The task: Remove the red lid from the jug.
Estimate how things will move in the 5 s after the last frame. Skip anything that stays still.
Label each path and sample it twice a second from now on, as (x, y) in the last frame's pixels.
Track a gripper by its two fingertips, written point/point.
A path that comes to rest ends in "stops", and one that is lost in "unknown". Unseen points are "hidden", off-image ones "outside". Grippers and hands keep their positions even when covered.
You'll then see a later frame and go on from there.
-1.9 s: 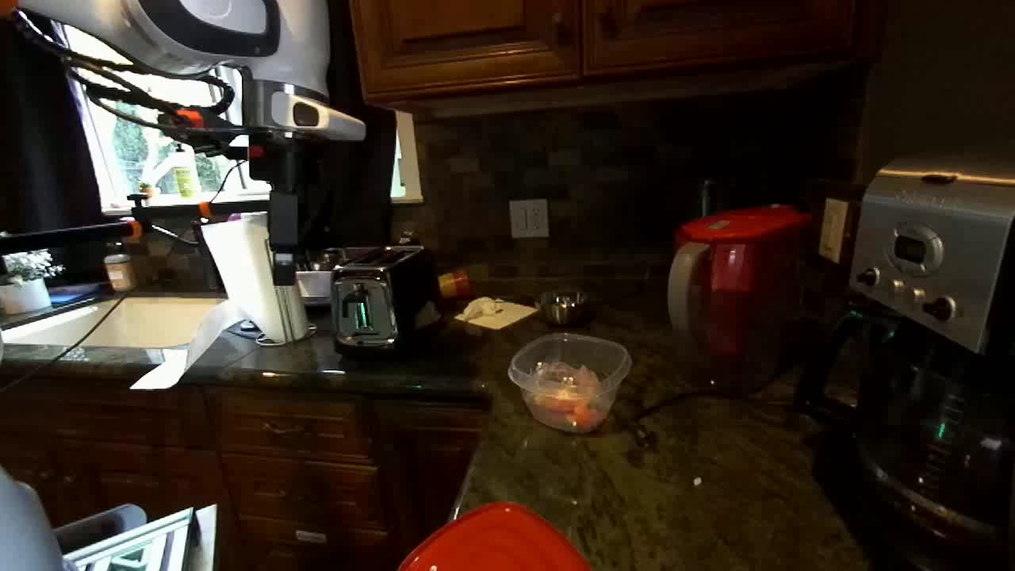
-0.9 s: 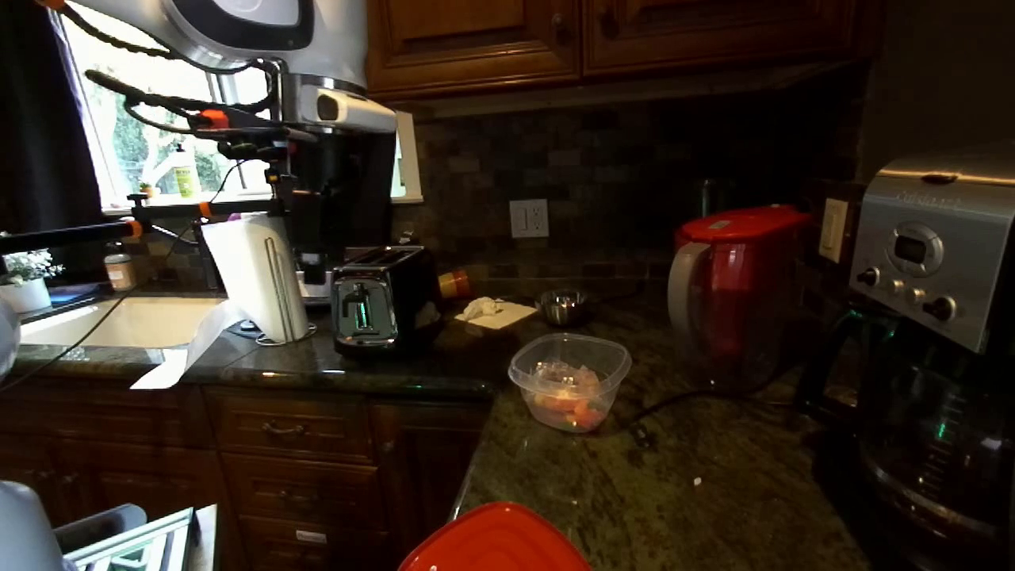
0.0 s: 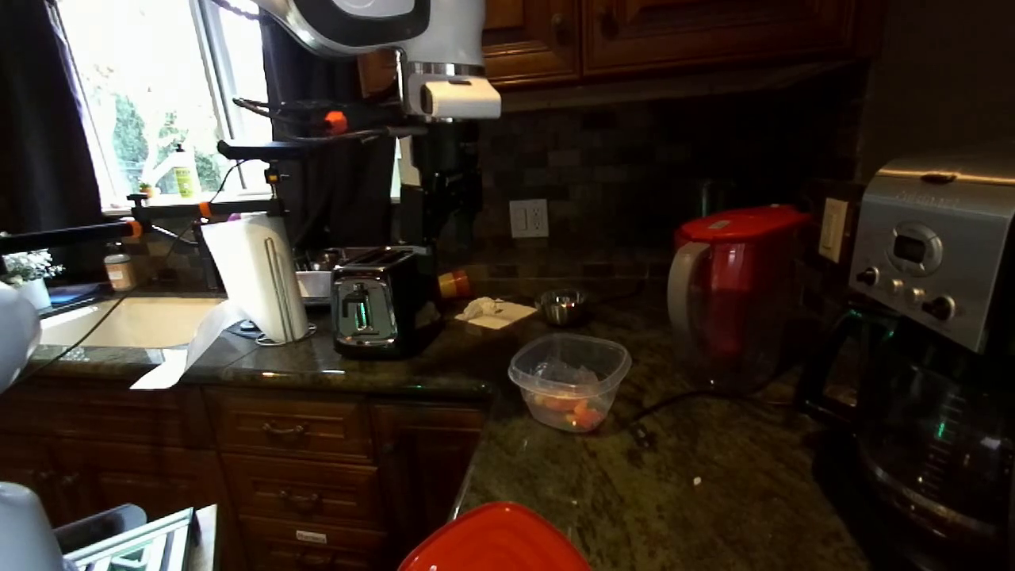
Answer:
gripper: (431, 274)/(464, 250) (500, 244)/(537, 212) (587, 225)/(631, 182) (603, 201)/(649, 152) (598, 172)/(633, 114) (602, 208)/(633, 153) (633, 198)/(656, 135) (658, 229)/(677, 164) (664, 223)/(685, 158) (665, 243)/(679, 180) (701, 263)/(714, 198)

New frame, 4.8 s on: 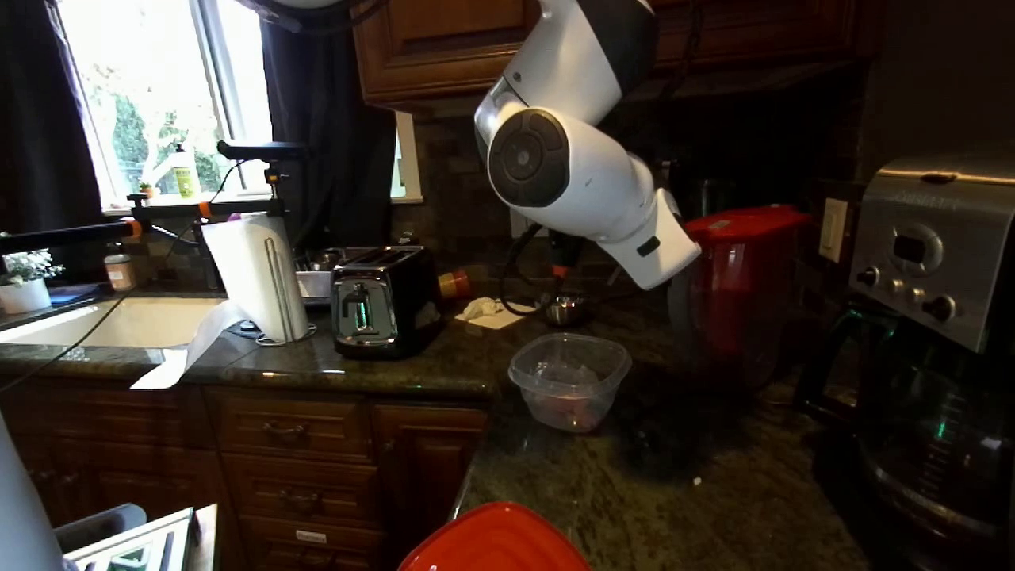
gripper: (676, 263)/(688, 201) (723, 262)/(737, 194) (717, 262)/(730, 200) (738, 258)/(750, 209) (731, 244)/(736, 221) (696, 247)/(698, 231) (692, 231)/(692, 231) (701, 212)/(701, 208) (691, 237)/(695, 196) (705, 236)/(701, 171) (712, 239)/(702, 177)

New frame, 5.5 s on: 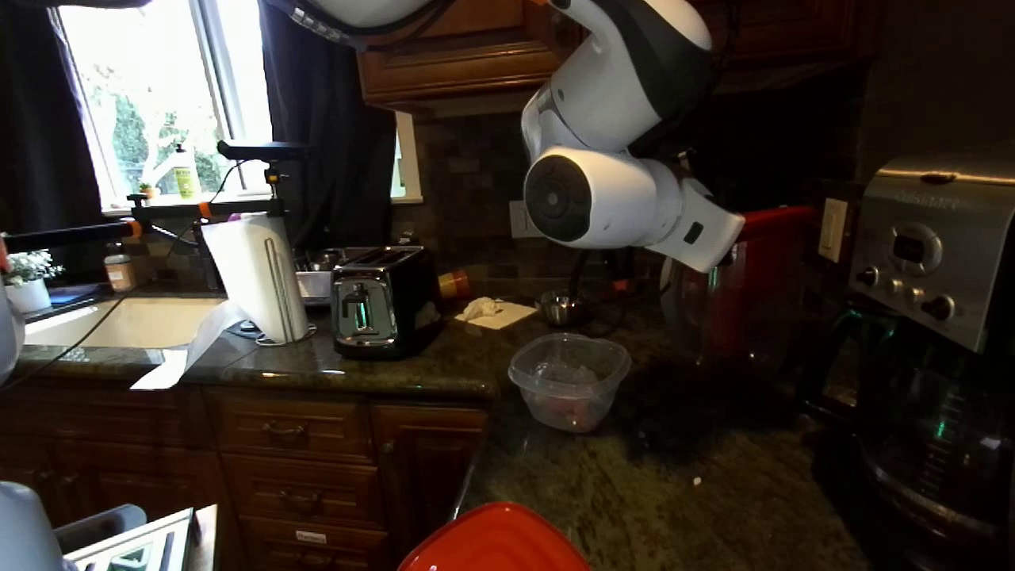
red jug lid: (750, 222) (752, 222) (751, 219) (751, 216) (750, 213) (756, 214) (691, 185) (625, 155) hidden hidden hidden
gripper: (731, 238)/(718, 178) (746, 230)/(732, 168) (742, 233)/(729, 172) (729, 233)/(716, 175) (715, 224)/(709, 199) (718, 215)/(716, 204) (695, 160)/(694, 148) (599, 152)/(599, 141) (556, 169)/(558, 158) (509, 164)/(511, 154) (440, 179)/(440, 170)

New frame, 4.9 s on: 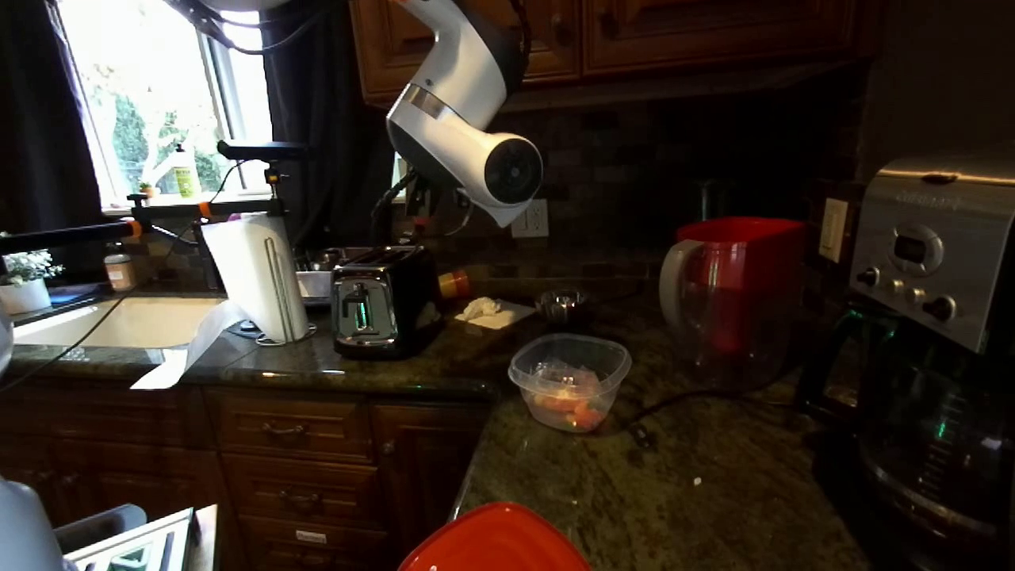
red jug lid: hidden (417, 174) (414, 167) (368, 173) (328, 182) (327, 199) (357, 206) (362, 222) (367, 237) (376, 248) (377, 251)
gripper: (456, 174)/(456, 164) (422, 175)/(422, 165) (415, 167)/(415, 156) (358, 157)/(356, 145) (333, 185)/(331, 174) (333, 197)/(331, 187) (360, 206)/(358, 197) (367, 223)/(364, 214) (365, 232)/(362, 224) (379, 240)/(376, 231) (377, 244)/(375, 236)

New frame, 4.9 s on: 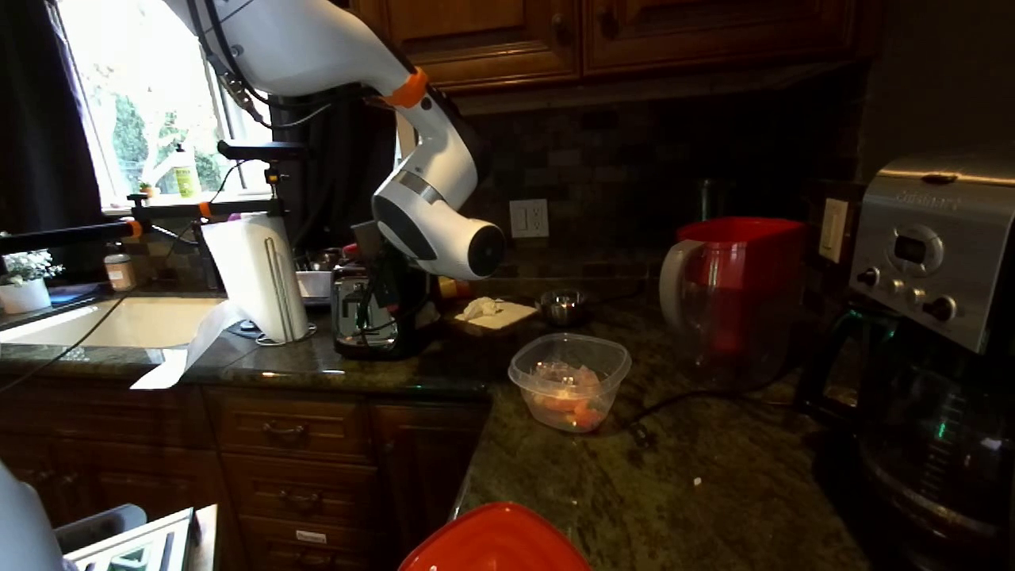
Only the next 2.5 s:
red jug lid: (377, 251) (378, 251) (393, 263) (422, 281) (476, 314) (495, 339)
gripper: (378, 243)/(375, 235) (379, 249)/(373, 230) (404, 262)/(387, 221) (424, 263)/(395, 226) (416, 260)/(386, 225) (417, 267)/(390, 231)

